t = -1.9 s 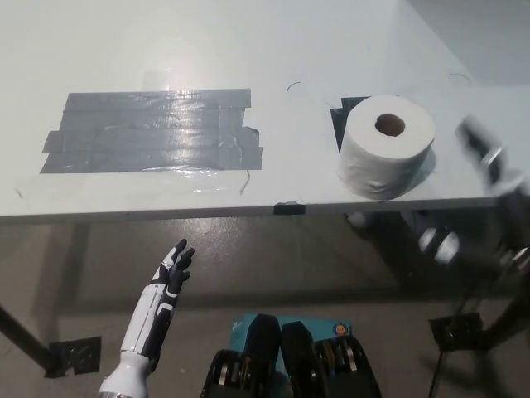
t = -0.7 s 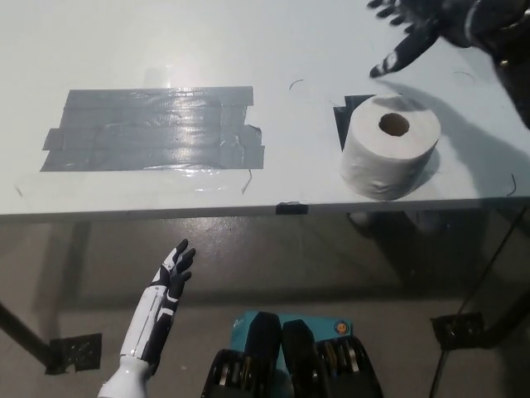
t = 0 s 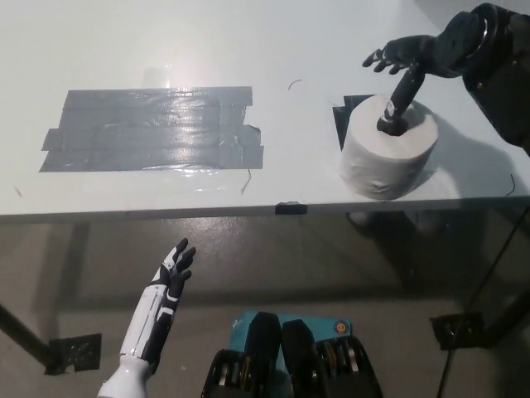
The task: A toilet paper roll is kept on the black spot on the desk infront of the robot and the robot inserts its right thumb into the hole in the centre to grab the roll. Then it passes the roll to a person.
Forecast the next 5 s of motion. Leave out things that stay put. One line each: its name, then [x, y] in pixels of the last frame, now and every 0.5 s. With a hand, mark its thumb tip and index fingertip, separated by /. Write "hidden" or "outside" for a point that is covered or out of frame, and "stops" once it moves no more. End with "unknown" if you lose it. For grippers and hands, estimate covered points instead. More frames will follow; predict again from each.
white toilet paper roll: [388, 147] [388, 147] [388, 147] [388, 147] [388, 147] [391, 149] [383, 147] [393, 131] [391, 112] [378, 67] [360, 14]
left robot hand: [189, 273]/[185, 239] [190, 269]/[186, 235] [189, 267]/[185, 233] [189, 266]/[185, 232] [189, 265]/[186, 231] [190, 261]/[186, 227] [190, 256]/[187, 223] [190, 254]/[187, 221] [190, 252]/[187, 219] stops
right robot hand: [380, 127]/[364, 65] [401, 119]/[381, 56] [403, 121]/[384, 56] [402, 125]/[379, 68] [395, 133]/[383, 81] [387, 133]/[373, 95] [380, 129]/[370, 96] [407, 119]/[410, 84] [413, 106]/[419, 84] [398, 70]/[399, 60] [380, 17]/[387, 12]

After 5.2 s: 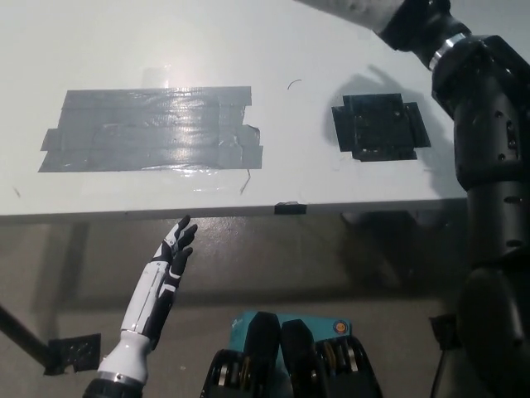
white toilet paper roll: [352, 0] [334, 0] [321, 7] [304, 37] [318, 48] [308, 70] [304, 82] [317, 58] [317, 33] hidden hidden
left robot hand: [190, 249]/[187, 216] [192, 244]/[189, 211] [192, 244]/[190, 211] [193, 242]/[190, 209] [194, 235]/[192, 201] [196, 232]/[194, 198] [197, 231]/[196, 197] [199, 225]/[198, 191] [200, 223]/[199, 190] [201, 225]/[201, 191] [202, 227]/[202, 193]
right robot hand: [373, 0]/[381, 0] [354, 0]/[364, 0] [343, 6]/[352, 0] [330, 29]/[340, 0] [339, 36]/[351, 1] [323, 61]/[333, 15] [316, 73]/[317, 26] [331, 50]/[334, 4] [331, 3]/[348, 0] outside outside
human hand: outside [255, 75]/[281, 133] [242, 121]/[275, 177] [237, 101]/[272, 162] [233, 86]/[272, 147] [238, 75]/[278, 148] [247, 59]/[283, 147] [265, 44]/[296, 123] [263, 10]/[294, 76] [258, 0]/[281, 17] outside

